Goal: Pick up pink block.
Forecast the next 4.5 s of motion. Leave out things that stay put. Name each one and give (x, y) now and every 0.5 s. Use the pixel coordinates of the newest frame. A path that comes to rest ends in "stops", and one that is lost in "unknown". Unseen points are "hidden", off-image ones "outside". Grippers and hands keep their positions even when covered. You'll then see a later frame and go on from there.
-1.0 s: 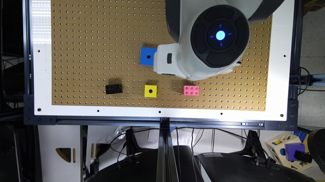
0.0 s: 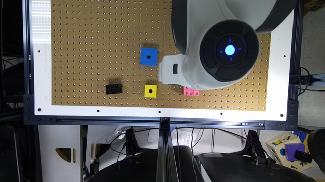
gripper: (190, 78) (192, 83) (191, 84) (191, 85) (191, 88) (190, 89) (190, 89) (190, 89) (191, 90) (193, 90)

